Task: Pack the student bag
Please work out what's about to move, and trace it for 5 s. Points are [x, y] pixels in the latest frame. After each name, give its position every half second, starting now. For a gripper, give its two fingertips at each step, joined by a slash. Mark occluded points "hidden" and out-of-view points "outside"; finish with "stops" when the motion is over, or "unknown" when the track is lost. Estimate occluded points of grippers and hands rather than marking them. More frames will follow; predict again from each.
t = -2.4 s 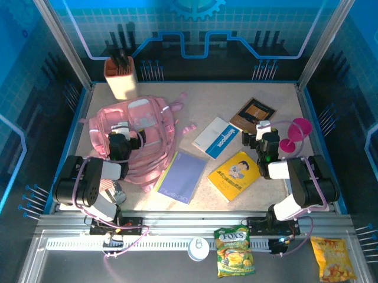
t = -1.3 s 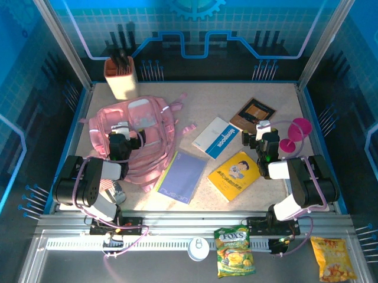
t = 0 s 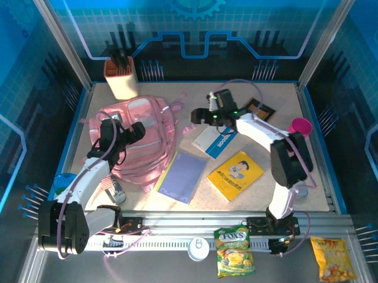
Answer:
pink backpack: [135, 139] [135, 139] [135, 139] [148, 136] [168, 132] [178, 131] [182, 125] [177, 122] [176, 122] [176, 122] [172, 117]
robot's left gripper: [122, 135]/[140, 127] [124, 140]/[141, 131] [125, 144]/[143, 135] [129, 146]/[145, 136] [138, 150]/[153, 140] [151, 155]/[163, 144] [155, 131]/[168, 121] [142, 116]/[156, 107] [147, 129]/[163, 121] [160, 145]/[174, 137] [151, 129]/[167, 122]
robot's right gripper: [193, 118]/[208, 119] [168, 115]/[178, 116] [168, 119]/[172, 119] [178, 118]/[179, 118] [210, 113]/[211, 113] [215, 116]/[216, 116] [217, 121]/[218, 122] [199, 129]/[205, 133] [210, 123]/[219, 131] [208, 130]/[214, 135] [203, 130]/[204, 130]

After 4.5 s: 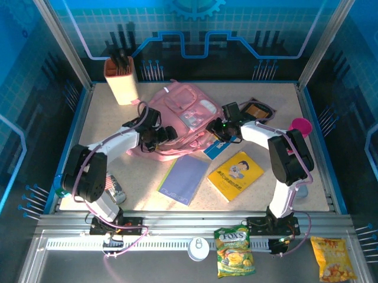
pink backpack: [176, 122] [172, 117] [172, 116] [169, 114] stops
robot's left gripper: [159, 145]/[174, 137] [152, 129]/[167, 122] [163, 136]/[179, 133] [179, 146]/[188, 146] [182, 138]/[188, 138] [180, 135]/[184, 135] [180, 135]/[184, 135] [181, 135]/[181, 135] [166, 145]/[166, 145] stops
robot's right gripper: [208, 130]/[214, 135] [203, 130]/[204, 131] [201, 128]/[201, 128] [198, 123]/[198, 123] stops

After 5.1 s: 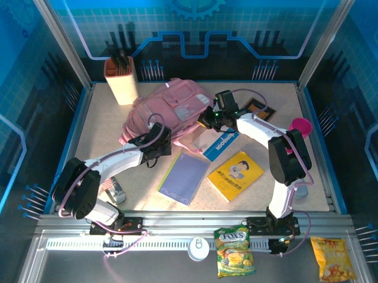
pink backpack: [169, 114] [170, 114] [175, 115] [175, 116] [176, 116] [179, 114] [183, 114] [185, 114] [185, 114] [185, 112] [186, 110]
robot's left gripper: [164, 146]/[164, 146] [165, 152]/[165, 152] [174, 150]/[174, 150] [176, 152]/[176, 152] [175, 152]/[175, 152] [163, 152]/[164, 152] [174, 151]/[174, 151] [185, 150]/[185, 150] [184, 151]/[184, 151] [171, 146]/[171, 146] [167, 144]/[167, 144]
robot's right gripper: [199, 121]/[199, 122] [202, 117]/[207, 121] [200, 130]/[207, 139] [191, 135]/[197, 143] [191, 138]/[193, 140] [199, 132]/[200, 133] [205, 126]/[213, 132] [200, 133]/[209, 142] [199, 139]/[202, 142] [204, 129]/[204, 129] [209, 124]/[210, 124]

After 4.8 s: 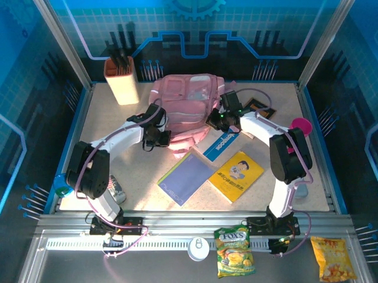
pink backpack: [185, 110] [188, 110] [191, 110] [191, 110] [191, 110] [192, 109] [195, 109] [198, 110] [191, 110] [183, 111] [179, 111]
robot's left gripper: [166, 144]/[166, 144] [172, 140]/[172, 140] [182, 138]/[182, 138] [184, 139]/[184, 139] [184, 140]/[184, 140] [181, 137]/[181, 137] [170, 136]/[170, 136] [163, 126]/[163, 126] [151, 125]/[160, 124] [139, 134]/[155, 130] [141, 142]/[158, 138]
robot's right gripper: [208, 123]/[209, 124] [211, 121]/[219, 128] [197, 130]/[209, 144] [196, 134]/[207, 148] [203, 135]/[205, 138] [207, 129]/[209, 131] [212, 129]/[214, 131] [217, 128]/[219, 130] [215, 130]/[217, 133] [193, 134]/[196, 137] [181, 137]/[195, 143]

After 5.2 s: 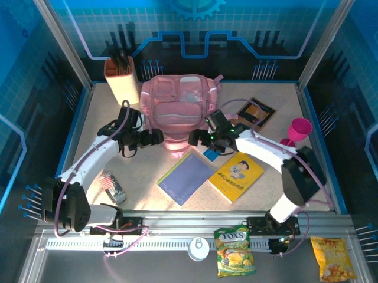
purple notebook with green spine: [185, 178] [185, 178] [185, 178] [185, 178] [185, 178] [182, 179] [187, 179] [187, 180] [188, 180] [189, 179] [185, 165]
white and blue book: [215, 140] [215, 140] [215, 140] [221, 144] stops
robot's left gripper: [143, 143]/[160, 139] [149, 148]/[166, 141] [152, 150]/[169, 144] [161, 159]/[178, 155] [164, 169]/[178, 167] [165, 174]/[175, 173] [169, 183]/[178, 181] [169, 182]/[178, 179] [170, 182]/[177, 179] [174, 179]/[178, 178] [175, 169]/[175, 169]
robot's right gripper: [192, 141]/[211, 146] [199, 146]/[215, 152] [194, 145]/[209, 151] [208, 151]/[224, 157] [193, 167]/[206, 172] [189, 163]/[202, 168] [188, 158]/[199, 163] [190, 169]/[202, 173] [189, 167]/[201, 171] [189, 166]/[200, 171] [198, 159]/[211, 165]

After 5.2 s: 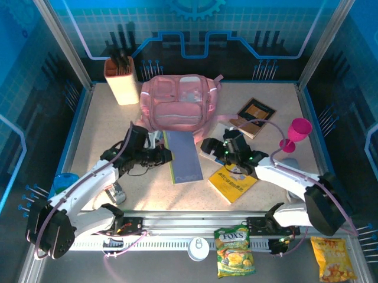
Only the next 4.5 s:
purple notebook with green spine: [182, 156] [183, 133] [184, 110] [186, 106] [188, 108] [207, 114] [225, 122] [233, 124] [236, 124] [236, 125]
robot's left gripper: [173, 158]/[174, 158] [176, 120]/[176, 120] [180, 109]/[180, 109] [180, 109]/[180, 108] [180, 111]/[180, 110] [175, 128]/[186, 121] [185, 145]/[197, 142] [188, 136]/[202, 136] [177, 127]/[187, 135] [178, 126]/[187, 135]
robot's right gripper: [204, 145]/[217, 152] [208, 130]/[217, 141] [201, 121]/[203, 133] [200, 118]/[201, 127] [200, 115]/[200, 117] [217, 120]/[217, 121] [233, 128]/[233, 129] [240, 129]/[240, 130] stops

